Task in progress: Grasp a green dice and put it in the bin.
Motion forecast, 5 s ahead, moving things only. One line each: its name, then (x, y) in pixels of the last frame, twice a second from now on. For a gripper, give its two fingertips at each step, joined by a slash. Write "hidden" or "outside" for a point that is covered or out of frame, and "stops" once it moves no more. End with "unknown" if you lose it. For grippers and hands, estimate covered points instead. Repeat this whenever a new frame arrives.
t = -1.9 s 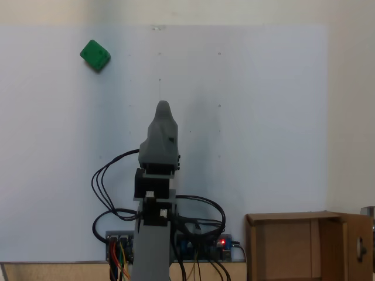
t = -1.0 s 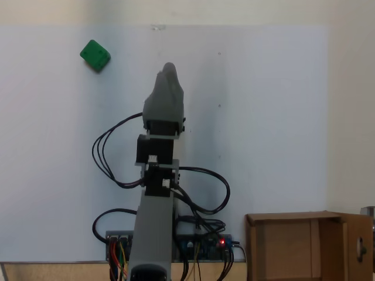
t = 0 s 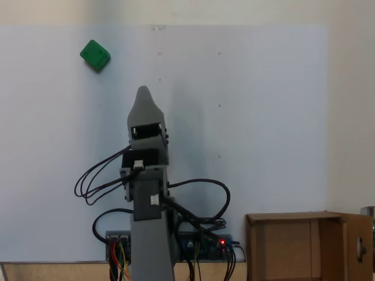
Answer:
gray robot gripper: (143, 87)/(146, 105) (115, 78)/(128, 104) (114, 75)/(129, 103) (105, 71)/(121, 100) (89, 35)/(107, 66) (96, 41)/(114, 77) (95, 41)/(113, 74) (95, 41)/(114, 73) (92, 38)/(111, 69) (78, 44)/(99, 72) (80, 43)/(102, 71)

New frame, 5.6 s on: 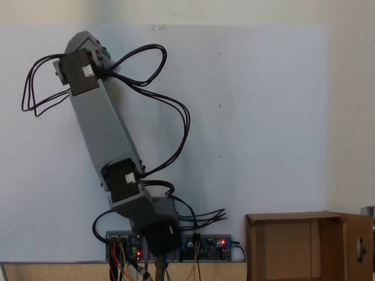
gray robot gripper: (83, 42)/(104, 69) (83, 42)/(104, 69) (83, 42)/(104, 69) (83, 43)/(105, 70) (79, 37)/(100, 65) (77, 35)/(99, 63) (80, 38)/(101, 65) (83, 41)/(103, 68) (86, 46)/(105, 70) (83, 42)/(102, 67) (86, 44)/(102, 64)

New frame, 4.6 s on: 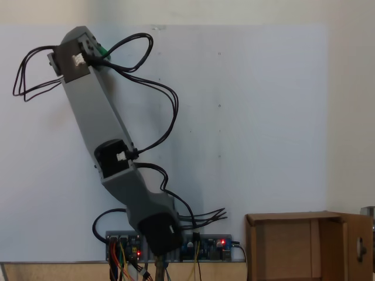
green dice: (96, 56) (96, 56) hidden hidden hidden (236, 114) (282, 218) (290, 259) (289, 254) (300, 256) (305, 242)
gray robot gripper: (82, 41)/(101, 66) (87, 44)/(103, 64) (95, 53)/(108, 69) (84, 44)/(97, 60) (117, 24)/(122, 47) (243, 101)/(232, 118) (304, 223)/(282, 224) (307, 270)/(284, 264) (300, 267)/(276, 258) (315, 270)/(284, 263) (333, 265)/(291, 259)

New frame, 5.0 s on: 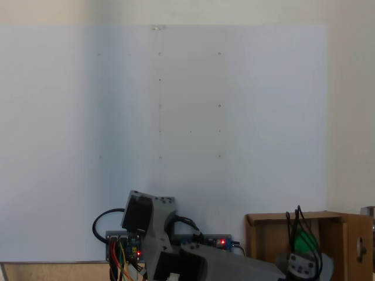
gray robot gripper: (330, 266)/(288, 261) (372, 243)/(339, 243) (282, 86)/(263, 113) (197, 43)/(191, 75) (164, 63)/(162, 88) (162, 64)/(161, 87) (168, 74)/(167, 89) (173, 84)/(172, 91) (171, 89)/(170, 89) (170, 94)/(170, 92) (170, 98)/(170, 96)

